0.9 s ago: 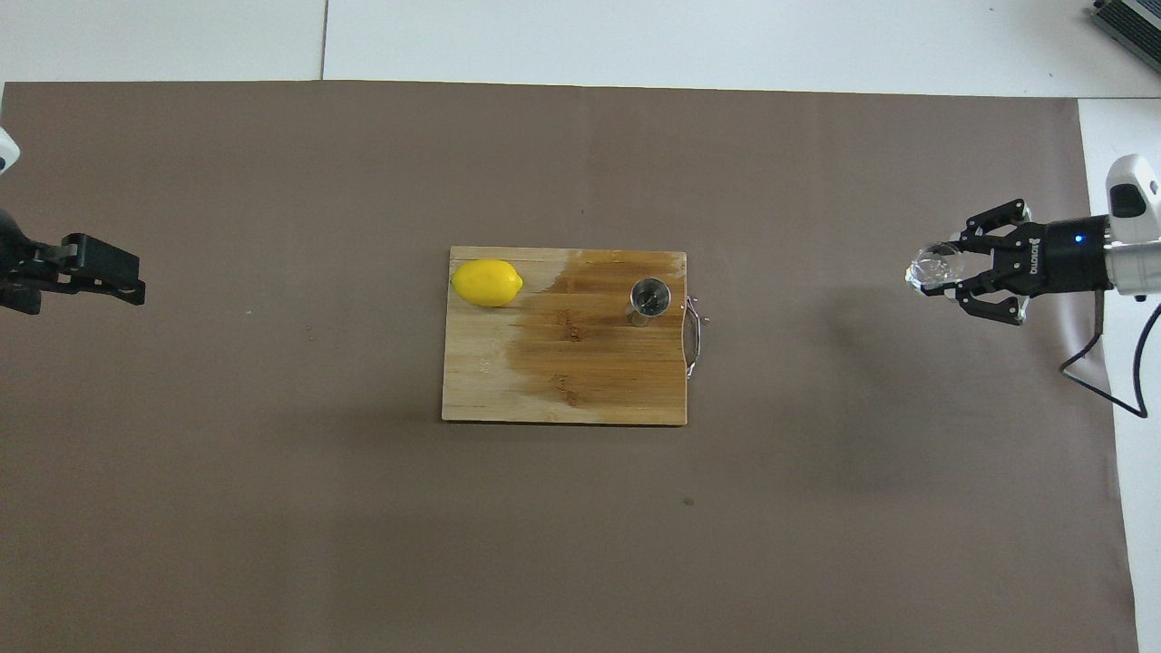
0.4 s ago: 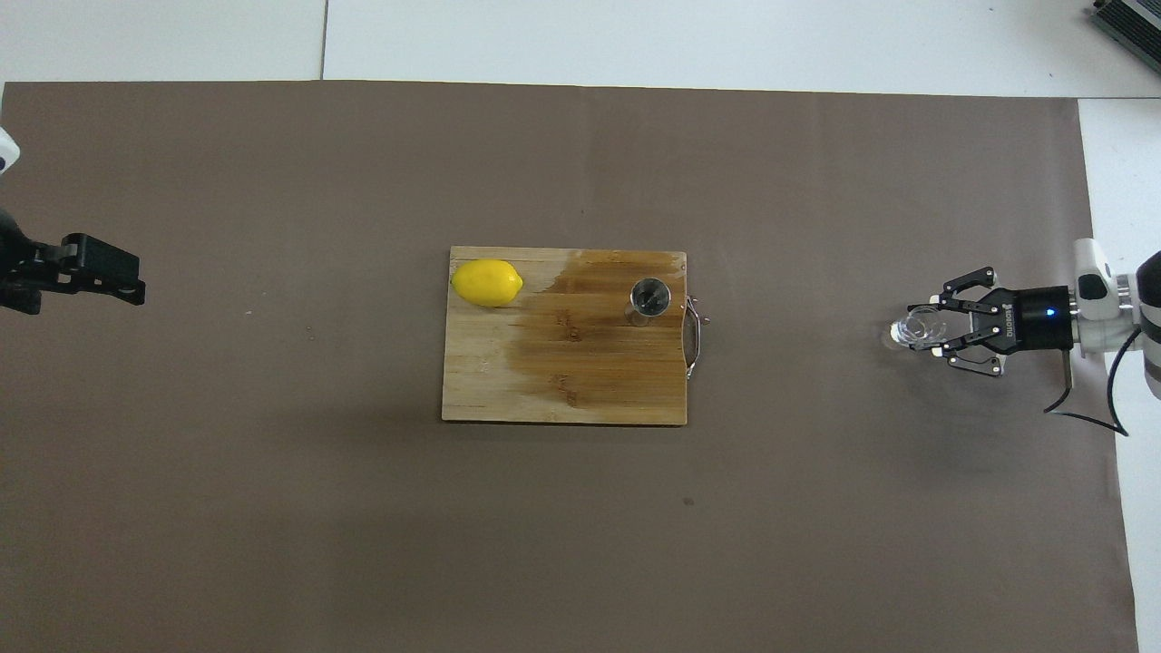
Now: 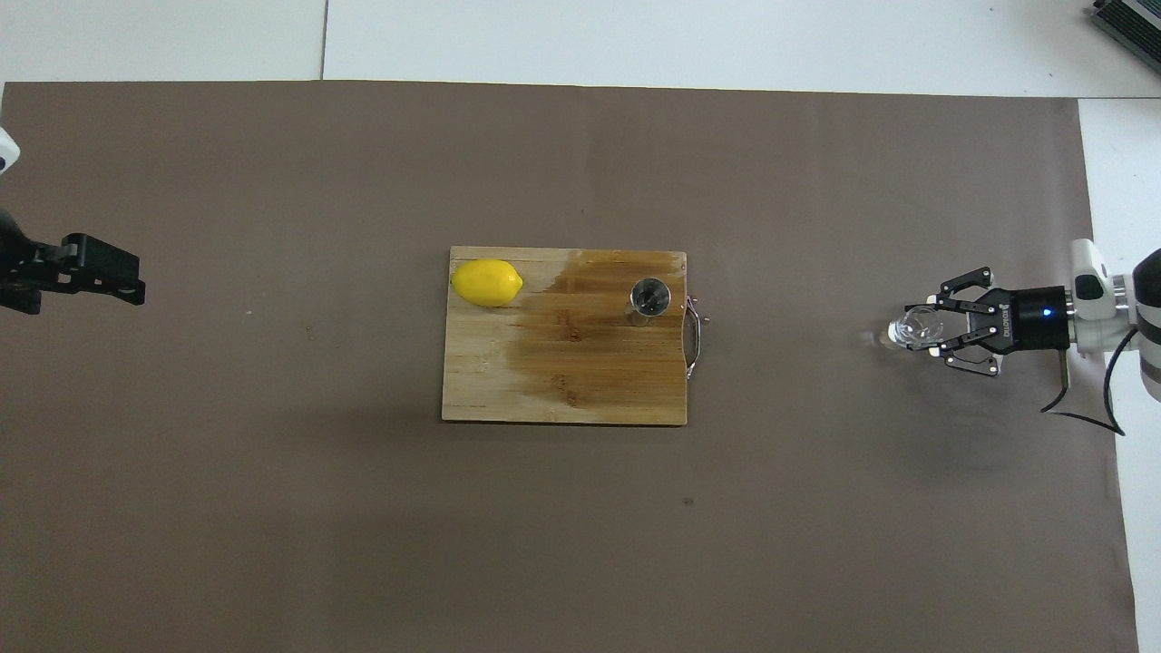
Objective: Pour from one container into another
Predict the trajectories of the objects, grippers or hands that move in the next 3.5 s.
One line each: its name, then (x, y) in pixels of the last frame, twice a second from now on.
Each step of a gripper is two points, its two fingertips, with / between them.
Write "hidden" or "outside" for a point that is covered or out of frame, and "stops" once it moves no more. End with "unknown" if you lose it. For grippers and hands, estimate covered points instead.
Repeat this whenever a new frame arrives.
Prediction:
robot's right gripper: (902, 311)/(903, 343) (902, 306)/(903, 338) (900, 294)/(900, 341) (921, 237)/(907, 297) (982, 276)/(928, 304) (1064, 285)/(979, 283) outside/(1073, 309) outside/(1075, 336)

